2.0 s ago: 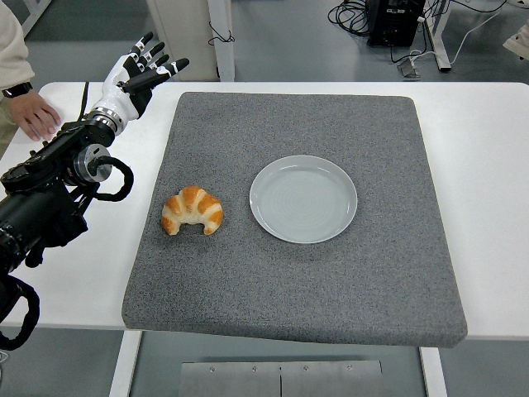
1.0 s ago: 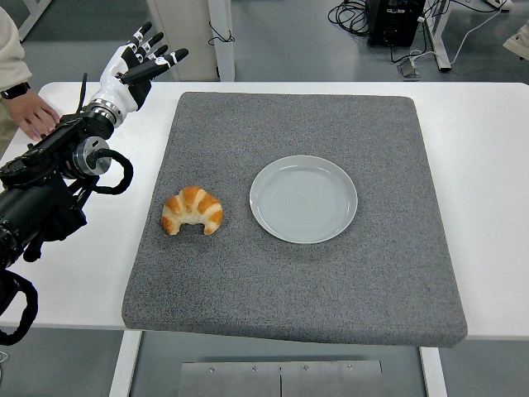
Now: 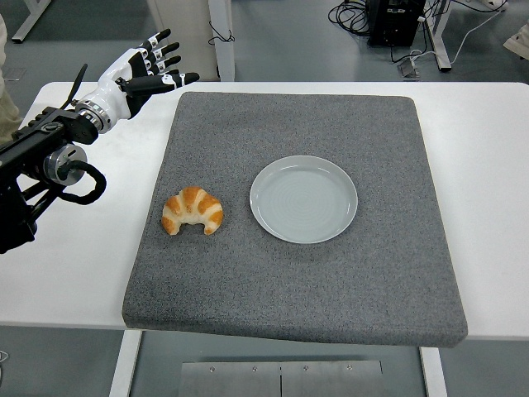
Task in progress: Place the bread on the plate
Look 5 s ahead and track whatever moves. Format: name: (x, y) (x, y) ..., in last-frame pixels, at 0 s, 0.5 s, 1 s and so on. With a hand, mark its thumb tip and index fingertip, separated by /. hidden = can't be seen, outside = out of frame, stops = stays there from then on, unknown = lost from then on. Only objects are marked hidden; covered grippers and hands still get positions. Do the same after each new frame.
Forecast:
croissant: (192, 209) (192, 209) (192, 209) (192, 209) (192, 209) (192, 209) (192, 209) (193, 208) (194, 203) (185, 183) (169, 138)
white and black robot hand: (198, 76)/(169, 31) (191, 93)/(170, 28) (183, 145)/(178, 64) (182, 178)/(186, 100) (182, 205)/(192, 129) (185, 221)/(199, 148) (191, 226)/(205, 155) (198, 224)/(211, 161) (200, 219)/(215, 176) (192, 197)/(206, 168) (177, 153)/(190, 124)

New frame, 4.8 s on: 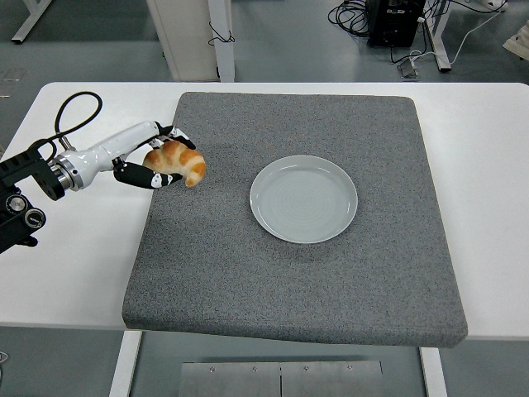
croissant: (174, 162) (162, 107) (156, 70) (163, 44) (207, 41) (271, 58) (318, 89) (330, 128) (320, 159) (315, 185) (307, 198)
white and black robot hand: (182, 176)/(195, 148) (171, 123)/(184, 91) (165, 88)/(180, 53) (172, 63)/(189, 27) (215, 61)/(236, 24) (277, 77)/(302, 43) (321, 107)/(349, 77) (332, 142)/(359, 118) (321, 172)/(347, 150) (316, 198)/(340, 177) (310, 211)/(332, 190)
human hand: outside outside outside (45, 91)/(38, 101) (79, 81)/(70, 91) outside outside outside outside outside outside

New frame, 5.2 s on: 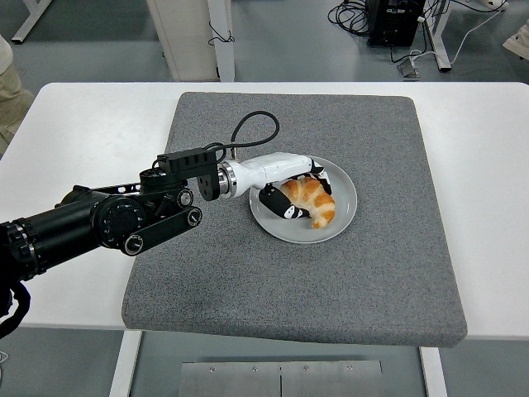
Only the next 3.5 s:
white and black robot hand: (309, 214)/(331, 194) (307, 213)/(328, 193) (304, 213)/(325, 194) (299, 202)/(332, 146) (280, 150)/(303, 87) (237, 62)/(226, 24) (180, 21)/(151, 3) (172, 46)/(141, 19)

